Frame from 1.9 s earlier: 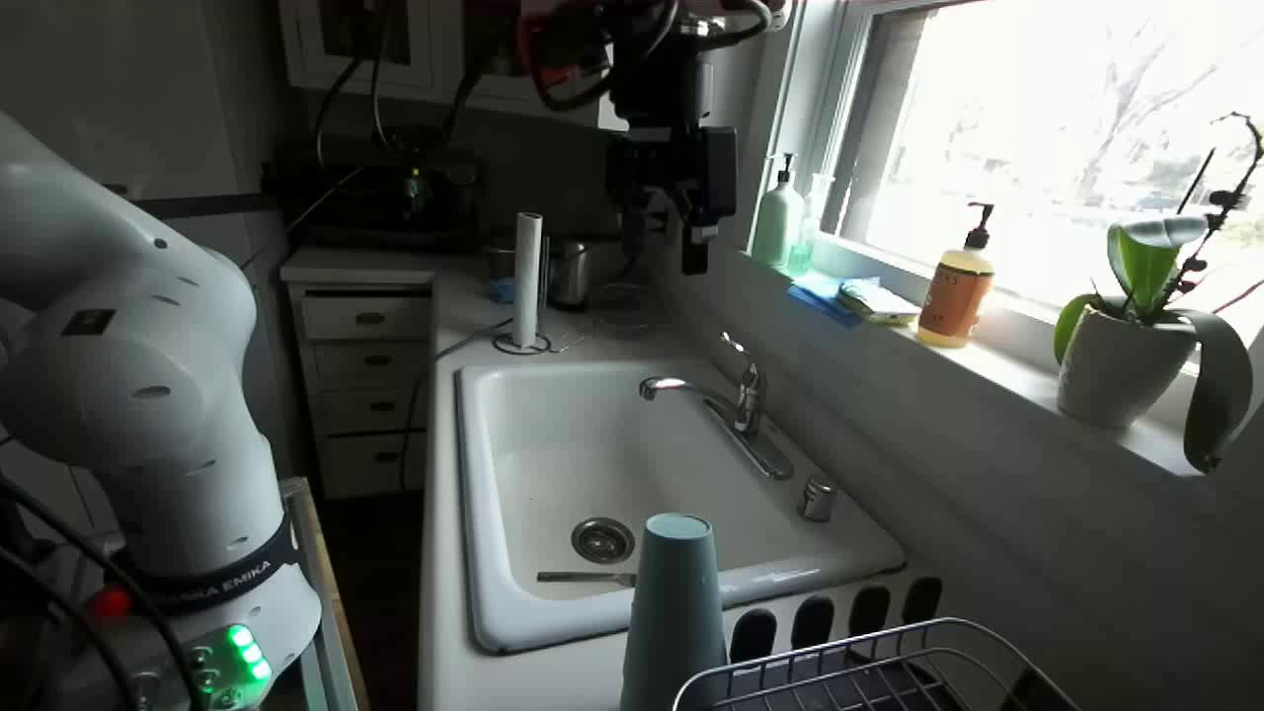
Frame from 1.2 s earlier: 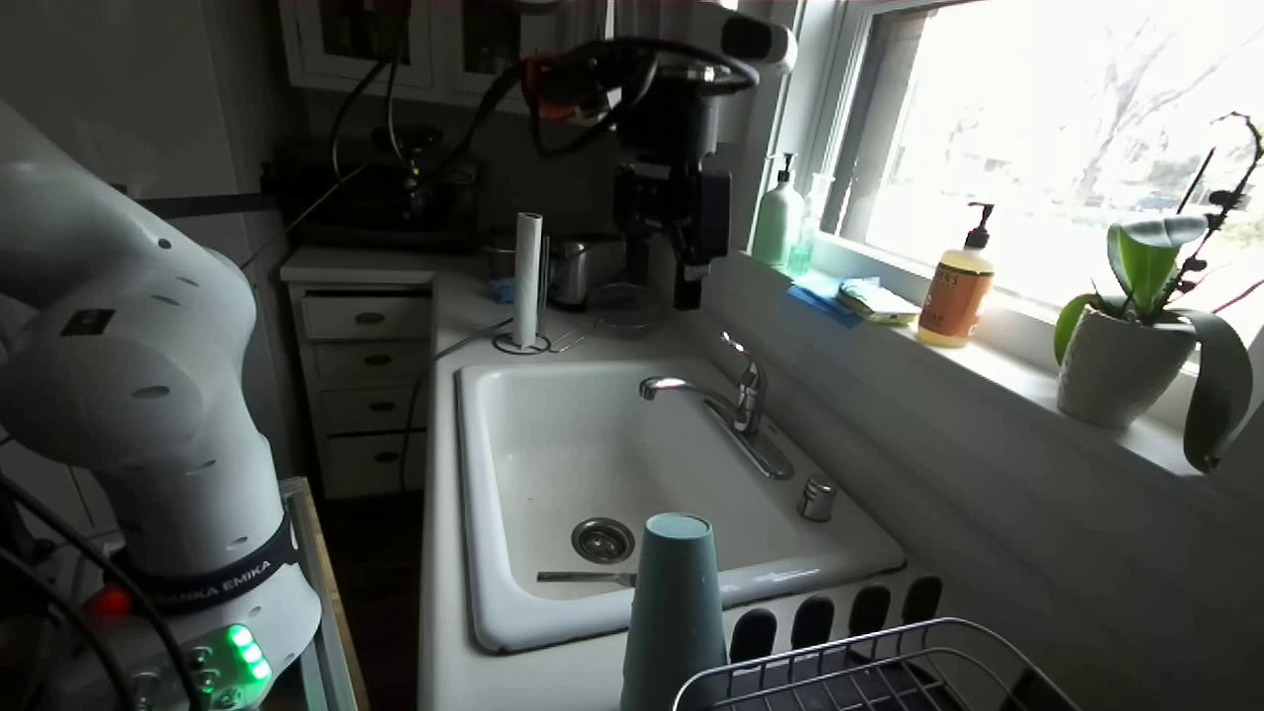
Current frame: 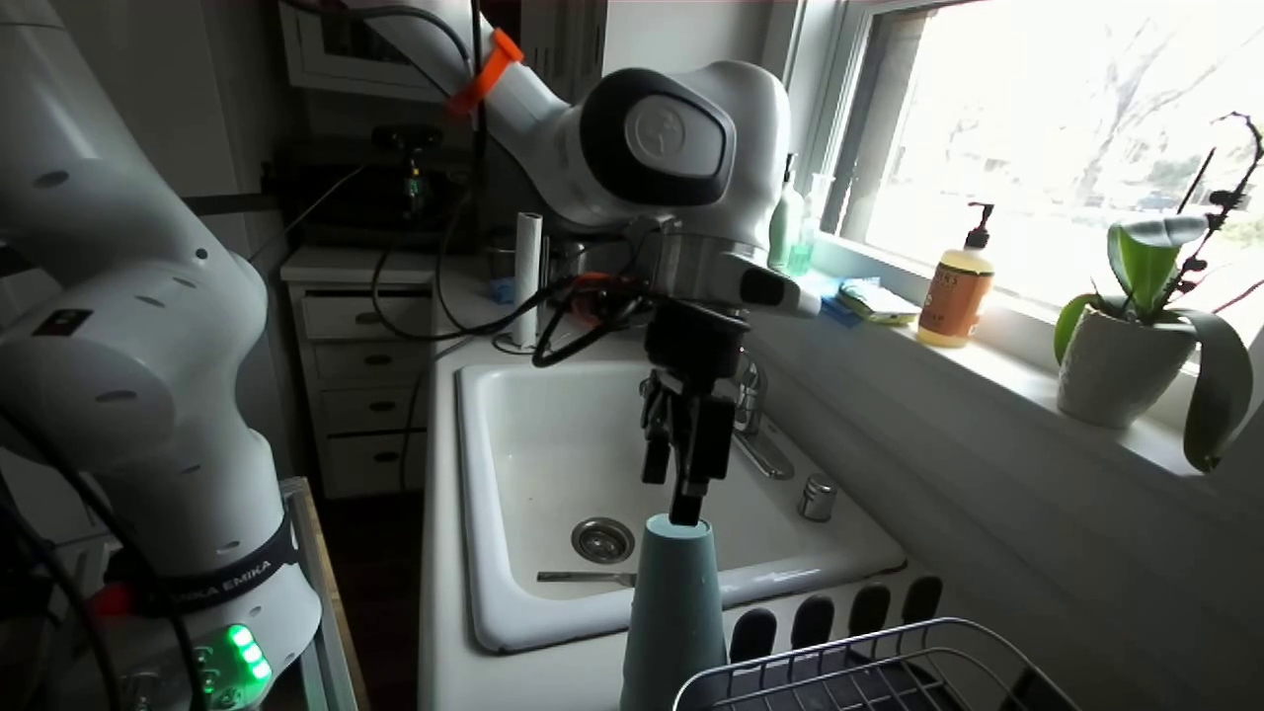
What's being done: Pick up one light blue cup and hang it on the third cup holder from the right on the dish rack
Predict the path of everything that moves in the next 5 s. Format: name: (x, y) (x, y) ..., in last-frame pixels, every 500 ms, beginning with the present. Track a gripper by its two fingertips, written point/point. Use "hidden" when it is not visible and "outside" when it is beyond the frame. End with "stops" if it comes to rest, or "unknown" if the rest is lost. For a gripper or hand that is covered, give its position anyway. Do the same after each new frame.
light blue cup: (675, 610) (675, 610) (675, 610) (675, 605) (674, 591) (686, 561) (692, 542) (686, 550) (685, 549) (699, 517) (717, 493)
gripper: (681, 521)/(654, 483) (690, 537)/(655, 503) (687, 551)/(657, 523) (689, 549)/(662, 526) (689, 528)/(662, 508) (693, 488)/(666, 474) (703, 460)/(675, 450) (698, 476)/(669, 465) (699, 475)/(669, 465) (705, 435)/(676, 429) (716, 411)/(686, 408)

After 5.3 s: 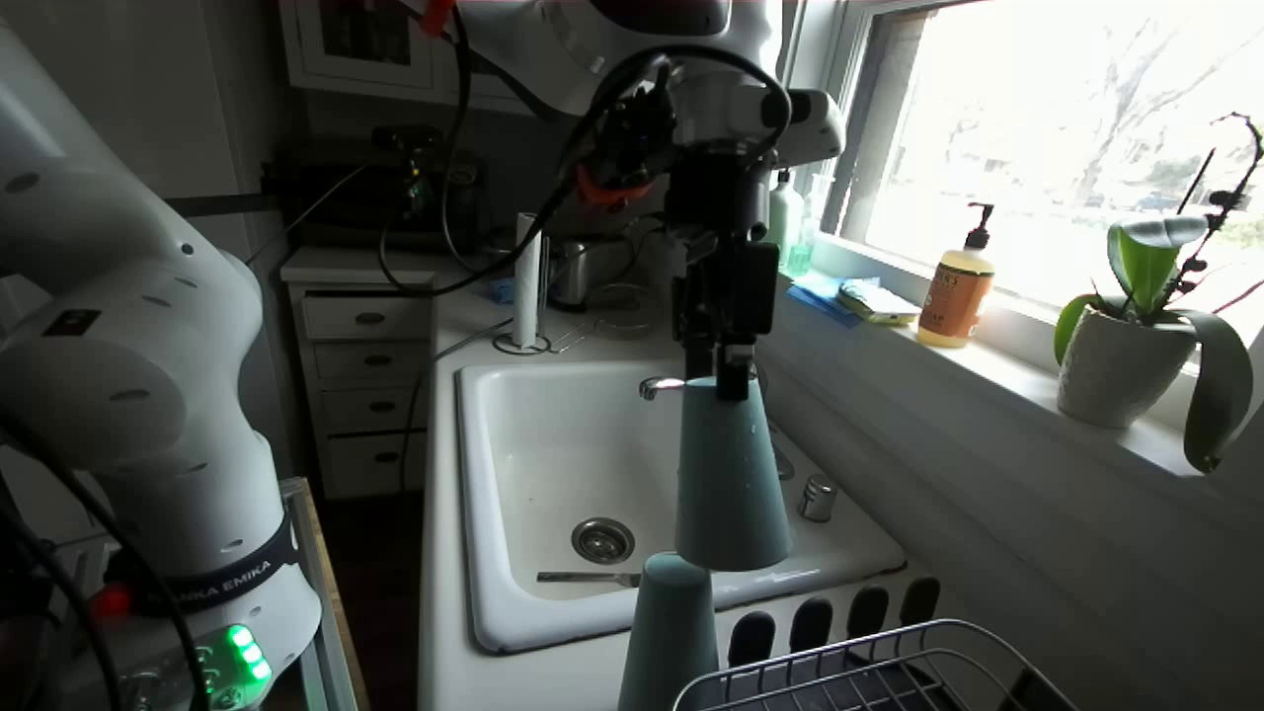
light blue cup: (729, 478) (770, 479) (807, 487) (802, 506) (804, 530) (809, 542) (814, 549) (815, 559) (804, 584) (798, 618) (798, 618)
gripper: (730, 398)/(701, 395) (786, 388)/(759, 374) (817, 432)/(791, 410) (818, 453)/(793, 431) (822, 471)/(797, 448) (837, 490)/(810, 465) (848, 501)/(818, 475) (855, 506)/(825, 480) (838, 528)/(806, 503) (838, 532)/(788, 500) (822, 503)/(770, 471)

